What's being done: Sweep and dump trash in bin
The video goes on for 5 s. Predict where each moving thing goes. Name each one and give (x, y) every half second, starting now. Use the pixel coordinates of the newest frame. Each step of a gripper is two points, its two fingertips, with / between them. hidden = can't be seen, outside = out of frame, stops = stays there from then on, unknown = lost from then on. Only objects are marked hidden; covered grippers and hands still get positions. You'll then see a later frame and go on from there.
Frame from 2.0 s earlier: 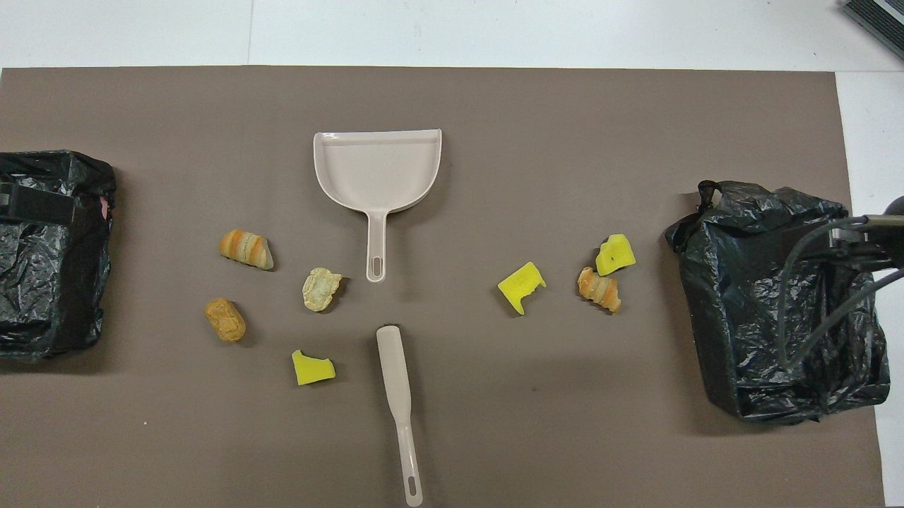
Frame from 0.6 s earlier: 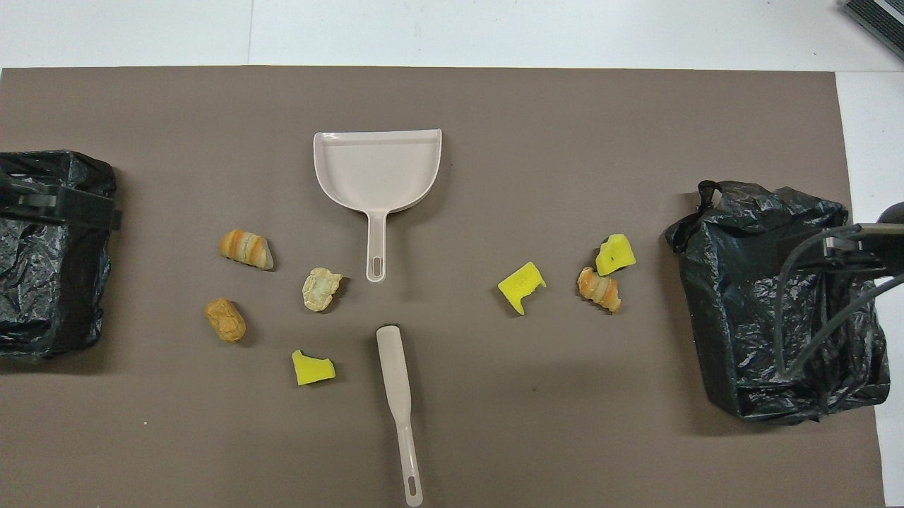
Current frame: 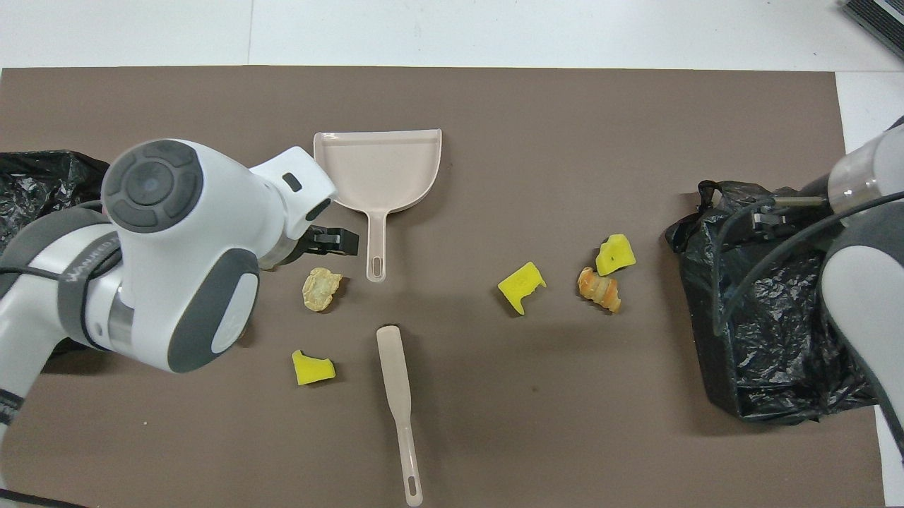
beige hand brush: (400, 409) (400, 409) (400, 409) (400, 409) (400, 409) (376, 386) (337, 355) (291, 327) (234, 290) (171, 255) (177, 274)
pale pastry piece: (322, 289) (322, 289) (322, 289) (322, 289) (322, 289) (322, 289) (306, 289) (289, 286) stops
robot's left gripper: (341, 245)/(281, 241) (404, 358)/(345, 354) (438, 467)/(381, 462) (425, 467)/(397, 466) (421, 466)/(397, 466) (389, 432)/(372, 434) (339, 397)/(323, 400) (300, 387)/(283, 390) (222, 332)/(205, 331) (146, 297)/(130, 293) (155, 331)/(141, 326)
robot's right gripper: (791, 246)/(720, 244) (728, 242)/(661, 243) (678, 256)/(614, 258) (651, 263)/(587, 265) (628, 262)/(565, 267) (589, 251)/(528, 255) (534, 249)/(474, 249) (459, 272)/(401, 268) (418, 273)/(364, 272) (398, 258)/(356, 260) (388, 253)/(367, 255)

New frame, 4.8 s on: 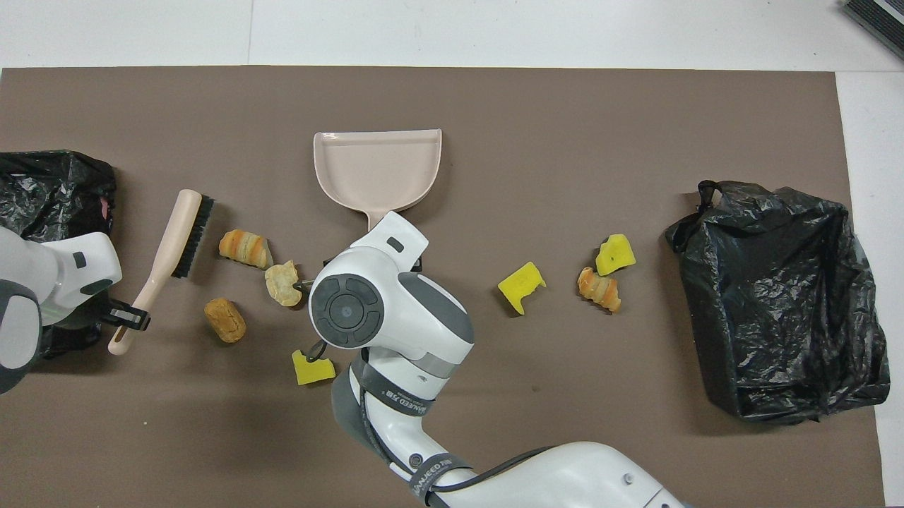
beige dustpan: (377, 178) (390, 166) (403, 172) (422, 221) (436, 258) (429, 279) (421, 269) (415, 263) (395, 259) stops
beige hand brush: (164, 267) (204, 289) (219, 311) (185, 343) (160, 367) (207, 349) (247, 310) (268, 295) (333, 300) (308, 332) (264, 356)
striped croissant piece: (247, 248) (287, 260) (311, 267) (312, 267) (312, 267) (312, 267) (312, 267) (313, 267) (379, 259) (400, 257) (404, 256)
pale pastry piece: (284, 284) (295, 292) (302, 296) (302, 296) (302, 296) (302, 296) (311, 300) (317, 303) (356, 304) (363, 292) (368, 295)
golden brown bread roll: (225, 319) (230, 327) (233, 332) (233, 332) (233, 332) (248, 325) (272, 311) (283, 310) hidden hidden (280, 313)
robot's left gripper: (142, 321)/(127, 316) (195, 346)/(181, 339) (184, 368)/(168, 363) (181, 404)/(162, 408) (196, 415)/(178, 423) (260, 369)/(245, 376) (269, 349)/(253, 352) (287, 346)/(272, 347) (349, 356)/(333, 354) (327, 385)/(310, 387) (262, 414)/(244, 422)
robot's right gripper: (394, 254)/(361, 256) (391, 248)/(373, 249) (424, 245)/(405, 248) (489, 263)/(473, 275) (517, 276)/(513, 296) (507, 260)/(508, 280) (500, 250)/(500, 269) (491, 248)/(490, 267) (473, 250)/(473, 268) (474, 248)/(474, 266) (481, 244)/(482, 261)

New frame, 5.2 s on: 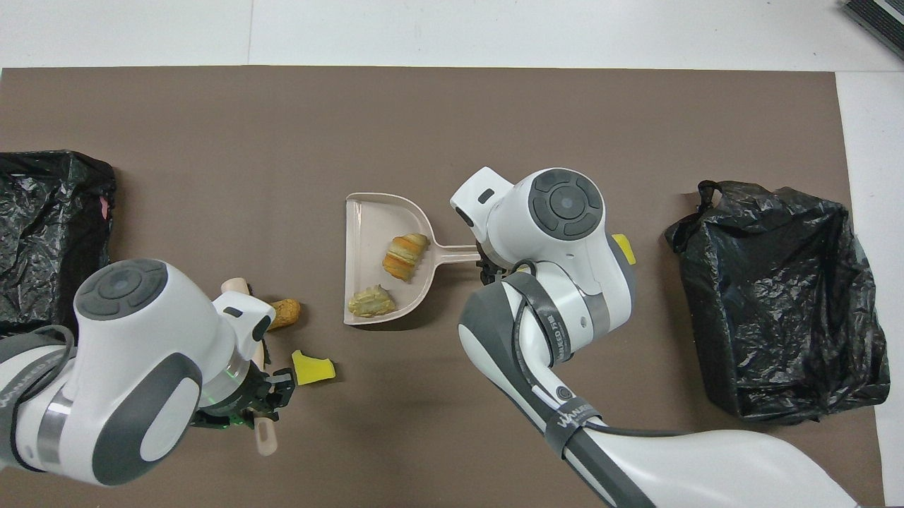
beige dustpan: (394, 258) (394, 258) (394, 258) (403, 272) (423, 313) (420, 334) (420, 333) (421, 330) (426, 312) (442, 269) (600, 208)
beige hand brush: (250, 361) (289, 346) (343, 337) (344, 360) (310, 408) (314, 414) (356, 360) (377, 340) (365, 339) (340, 354) (378, 428)
striped croissant piece: (405, 255) (405, 255) (410, 251) (423, 259) (444, 295) (439, 315) (438, 315) (438, 312) (446, 299) (463, 259) (617, 206)
pale pastry piece: (371, 301) (367, 295) (395, 289) (415, 300) (441, 339) (439, 358) (436, 358) (434, 356) (439, 340) (451, 302) (598, 248)
golden brown bread roll: (280, 313) (312, 298) (362, 267) (381, 277) (403, 321) (401, 339) (404, 333) (408, 330) (411, 312) (424, 271) (575, 208)
yellow sponge piece: (312, 368) (318, 367) hidden hidden (327, 360) (337, 350) (377, 308) (395, 290) (403, 272) (423, 227) (584, 164)
robot's left gripper: (253, 417)/(236, 426) (316, 389)/(302, 397) (362, 382)/(346, 385) (361, 419)/(344, 425) (339, 460)/(322, 469) (340, 458)/(324, 466) (378, 402)/(363, 407) (396, 391)/(380, 394) (369, 393)/(351, 395) (350, 438)/(331, 439) (393, 499)/(375, 500)
robot's right gripper: (481, 244)/(482, 261) (480, 244)/(481, 262) (480, 244)/(481, 262) (498, 242)/(501, 260) (512, 282)/(517, 300) (507, 299)/(512, 316) (508, 301)/(512, 318) (509, 301)/(512, 319) (525, 277)/(526, 295) (591, 234)/(589, 253) (715, 215)/(711, 235)

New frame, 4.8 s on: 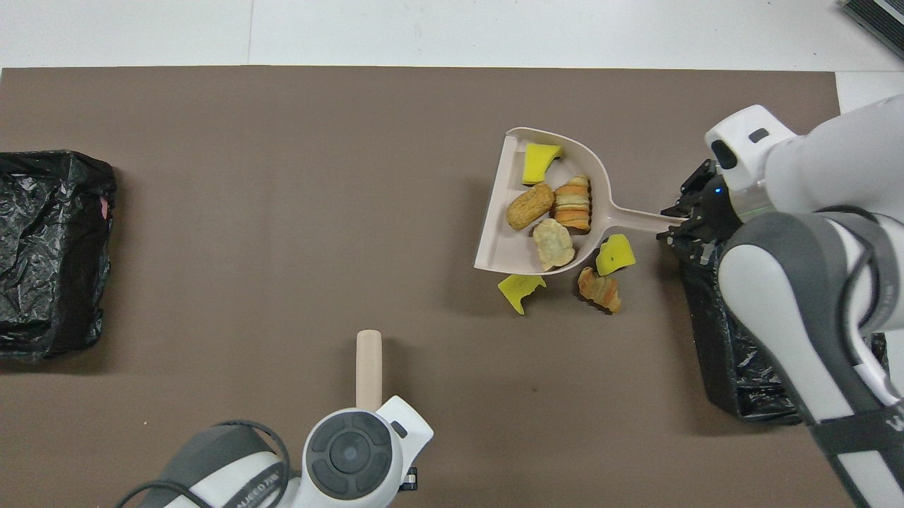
beige dustpan: (552, 205) (698, 214) (802, 268) (838, 308) (864, 337) (855, 320) (774, 264) (661, 206) (530, 181) (443, 192) (393, 201)
beige hand brush: (369, 419) (397, 446) (401, 442) stops
striped croissant piece: (572, 203) (711, 212) (812, 259) (776, 321) (747, 368) (747, 370) (747, 370) hidden (747, 370) stops
pale pastry piece: (552, 244) (691, 255) (793, 308) (778, 316) (766, 322) (764, 322) (764, 322) hidden (764, 322) stops
golden brown bread roll: (530, 206) (667, 213) (766, 270) (754, 288) (743, 302) stops
yellow sponge piece: (540, 161) (675, 169) (762, 226) (772, 259) (778, 284) (776, 284) (785, 293) stops
robot's left gripper: (376, 482)/(358, 483) outside (411, 506)/(394, 507) (424, 479)/(376, 480) (386, 375)/(326, 368) (315, 312)/(245, 301) (261, 276)/(186, 268) (201, 264)/(123, 253) (123, 248)/(38, 241) (99, 245)/(14, 236) (97, 246)/(12, 237)
robot's right gripper: (668, 216)/(664, 236) (827, 229)/(824, 250) outside outside outside outside outside (743, 271)/(723, 283) (565, 256)/(545, 261) (419, 286)/(400, 287) (400, 278)/(369, 277)

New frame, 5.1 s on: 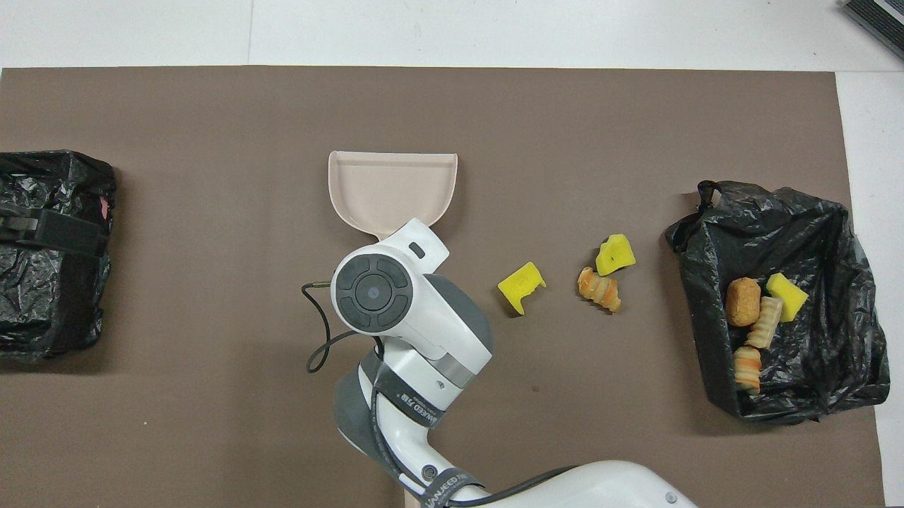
beige hand brush: (407, 439) hidden (407, 439) (407, 439) (407, 439) (407, 439) (405, 438) (465, 389) (589, 303) (644, 286) (594, 308)
yellow sponge piece: (614, 254) (614, 254) (614, 254) (614, 254) (614, 254) (614, 254) (614, 254) (614, 254) (614, 254) (614, 254) (561, 258)
orange croissant piece: (599, 289) (599, 289) (599, 289) (599, 289) (599, 289) (599, 289) (599, 289) (599, 289) hidden (599, 289) (560, 292)
robot's left gripper: (97, 247)/(12, 238) (101, 264)/(17, 254) (102, 267)/(18, 257) (104, 268)/(20, 257) (116, 271)/(32, 258) (119, 269)/(36, 256) (248, 245)/(176, 233) (388, 262)/(331, 255) (414, 266)/(364, 260) (404, 261)/(376, 257) (370, 256)/(353, 249)
robot's right gripper: (403, 283)/(360, 282) (429, 371)/(370, 369) (445, 458)/(390, 458) (432, 475)/(389, 476) (425, 483)/(389, 484) (422, 487)/(398, 487) (418, 477)/(402, 477) (509, 400)/(491, 398) (649, 322)/(632, 322) (670, 337)/(655, 338) (594, 348)/(580, 349)

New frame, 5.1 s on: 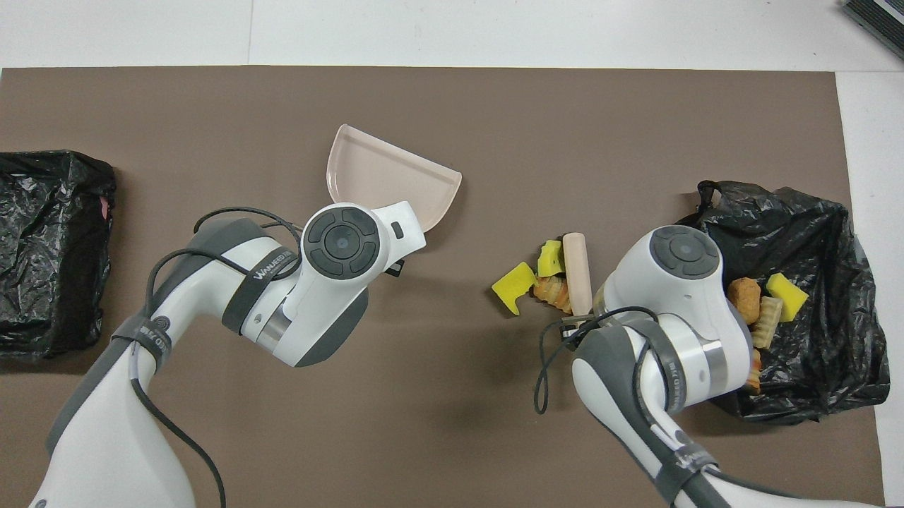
beige dustpan: (387, 192) (384, 216) (351, 245) (358, 267) (371, 297) (359, 298) (337, 293) (288, 268) (215, 250) (26, 239) (6, 257)
beige hand brush: (582, 313) (544, 329) (538, 334) (517, 339) (460, 347) (420, 345) (448, 357) (404, 412) (389, 427) (376, 432) (376, 432)
yellow sponge piece: (514, 286) (475, 296) (464, 299) (451, 303) (403, 314) (344, 326) (323, 319) (277, 297) (201, 279) (20, 279) hidden
yellow sponge piece: (552, 258) (512, 274) (499, 281) (484, 284) (432, 289) (371, 287) (352, 278) (308, 254) (237, 236) (45, 220) hidden
orange croissant piece: (554, 292) (516, 306) (506, 313) (488, 318) (433, 324) (372, 323) (351, 316) (308, 293) (237, 279) (54, 267) hidden
robot's left gripper: (365, 257)/(348, 249) (317, 265)/(308, 249) (272, 262)/(270, 244) (293, 300)/(293, 282) (286, 306)/(288, 288) (277, 304)/(278, 286) (260, 298)/(262, 280) (199, 268)/(201, 249) (63, 244)/(65, 222) outside outside
robot's right gripper: (588, 349)/(574, 351) (551, 367)/(537, 369) (552, 371)/(538, 373) (505, 384)/(491, 385) (437, 392)/(423, 392) (421, 391)/(407, 391) (467, 397)/(451, 397) (409, 466)/(393, 467) (397, 470)/(376, 472) (435, 403)/(374, 406) (560, 291)/(495, 308)

